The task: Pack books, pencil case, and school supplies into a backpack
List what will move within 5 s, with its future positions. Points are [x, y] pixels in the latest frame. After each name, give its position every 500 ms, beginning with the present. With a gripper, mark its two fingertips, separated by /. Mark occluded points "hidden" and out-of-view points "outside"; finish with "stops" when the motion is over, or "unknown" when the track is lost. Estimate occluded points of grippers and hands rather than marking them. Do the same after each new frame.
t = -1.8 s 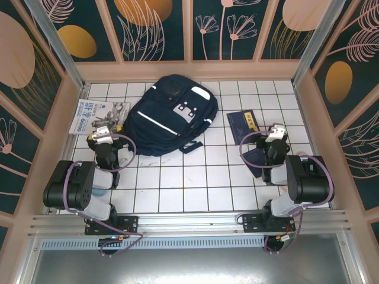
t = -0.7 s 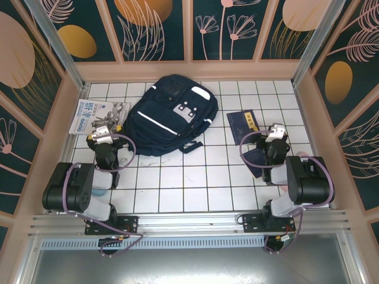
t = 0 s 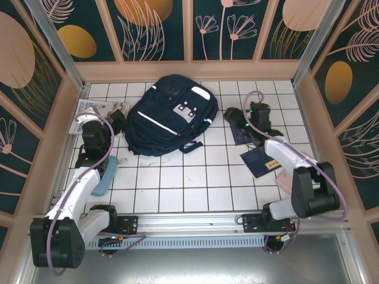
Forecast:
navy backpack: [170, 117] [170, 117] [174, 117] [178, 116] [182, 116] [185, 116] [182, 118] [179, 121] [177, 122] [177, 122] [174, 119]
left gripper: [119, 114]/[126, 125] [131, 121]/[136, 130] [137, 119]/[141, 128] [149, 116]/[151, 125] [163, 113]/[164, 121] [176, 113]/[176, 120] [191, 122]/[187, 127] [205, 131]/[198, 133] [211, 138]/[204, 138] [207, 142]/[203, 141] [209, 137]/[207, 137]
right gripper: [225, 119]/[230, 109] [202, 133]/[195, 122] [210, 127]/[207, 121] [211, 129]/[208, 123] [211, 134]/[206, 126] [212, 138]/[206, 129] [222, 139]/[216, 129] [232, 141]/[226, 129] [238, 142]/[231, 129] [238, 143]/[231, 130] [234, 141]/[227, 130]

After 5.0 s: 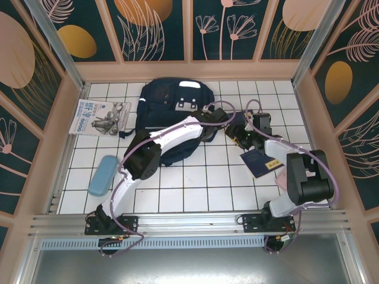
navy backpack: [174, 119] [174, 117] [173, 117] [173, 117] [172, 118] [172, 118] [176, 118] [180, 118] stops
left gripper: [209, 137]/[207, 137] [204, 130]/[201, 130] [204, 130]/[201, 130] [204, 130]/[201, 130] [203, 130]/[201, 130] [203, 130]/[200, 130] [203, 125]/[197, 125] [203, 120]/[194, 119] [201, 127]/[192, 129] [200, 134]/[192, 139] [194, 137]/[188, 141]
right gripper: [234, 141]/[227, 130] [210, 134]/[211, 125] [209, 133]/[210, 126] [208, 131]/[209, 126] [204, 134]/[205, 128] [203, 134]/[204, 131] [206, 137]/[206, 135] [209, 140]/[209, 138] [211, 140]/[211, 137] stops

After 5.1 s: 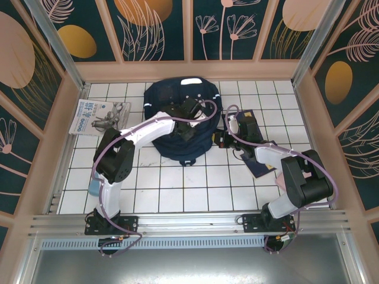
navy backpack: [182, 118] [184, 114] [185, 114] [188, 113] stops
left gripper: [192, 137]/[187, 141] [197, 131]/[195, 133] [200, 123]/[197, 124] [205, 111]/[203, 118] [192, 107]/[192, 118] [184, 122]/[184, 133] [186, 128]/[186, 137] [186, 139]/[186, 147] [192, 142]/[192, 147] stops
right gripper: [213, 139]/[213, 137] [207, 143]/[207, 140] [186, 153]/[186, 150] [203, 144]/[202, 137] [219, 126]/[217, 116] [217, 125]/[211, 114] [216, 125]/[211, 116] [214, 119]/[211, 113] [211, 114]/[209, 110] stops

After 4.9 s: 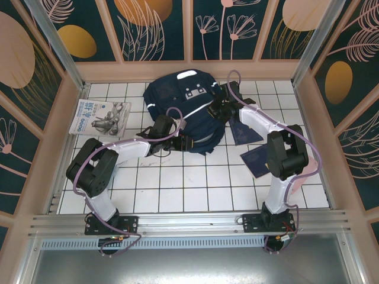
white sketching book: [100, 118] [100, 118] [100, 118] [100, 118] [100, 118] [100, 118] [100, 118] [100, 118] [112, 122] [125, 131] [138, 145]
left gripper: [194, 141]/[194, 145] [193, 142]/[192, 145] [192, 143]/[191, 145] [181, 141]/[181, 143] [172, 132]/[172, 134] [159, 122]/[160, 125] [145, 113]/[147, 117] [131, 103]/[134, 108] [143, 114]/[144, 119] [154, 127]/[155, 133] [165, 142]/[167, 148]
right gripper: [211, 114]/[209, 110] [211, 114]/[209, 110] [211, 114]/[209, 110] [214, 111]/[212, 108] [216, 111]/[214, 107] [217, 114]/[213, 109] [217, 119]/[211, 111] [218, 123]/[210, 113] [217, 123]/[208, 113] [212, 126]/[205, 116] [205, 130]/[201, 120]

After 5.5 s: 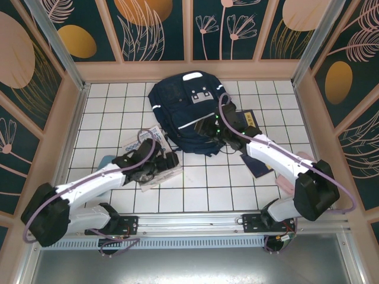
white sketching book: [152, 158] [152, 158] [158, 165] [163, 171] [163, 172] [164, 171] [165, 168] [162, 162] [149, 134] [153, 99] [156, 93]
left gripper: [175, 156]/[178, 164] [149, 141]/[153, 149] [144, 146]/[148, 153] [146, 154]/[147, 163] [148, 162]/[143, 173] [152, 164]/[142, 177] [156, 164]/[147, 173] [152, 160]/[148, 165] [145, 135]/[143, 140] [148, 103]/[146, 107] [151, 97]/[149, 101]
right gripper: [198, 134]/[196, 125] [165, 148]/[165, 139] [158, 160]/[158, 152] [168, 162]/[168, 155] [172, 161]/[172, 154] [172, 163]/[172, 156] [172, 162]/[172, 155] [172, 158]/[172, 151] [176, 141]/[174, 130] [196, 129]/[186, 112] [194, 121]/[187, 103]

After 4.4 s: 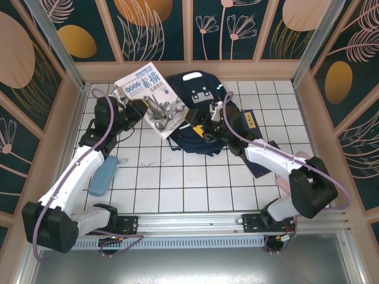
white sketching book: [152, 100] [156, 95] [159, 89] [161, 86] [163, 88] [198, 93] [236, 104] [252, 120] [254, 125] [251, 124] [248, 123]
left gripper: [147, 104]/[146, 108] [150, 98]/[149, 103] [154, 92]/[152, 97] [156, 89]/[154, 94] [158, 90]/[155, 96] [170, 94]/[169, 104] [197, 106]/[197, 117] [221, 122]/[217, 132] [216, 127]/[211, 134] [212, 123]/[208, 128] [207, 118]/[205, 121]
right gripper: [196, 131]/[186, 114] [195, 123]/[187, 105] [193, 114]/[188, 97] [193, 109]/[189, 92] [194, 105]/[191, 95] [220, 103]/[218, 98] [249, 110]/[247, 107] [264, 125]/[262, 122] [267, 130]/[266, 127] [265, 129]/[263, 125] [263, 127]/[261, 123]

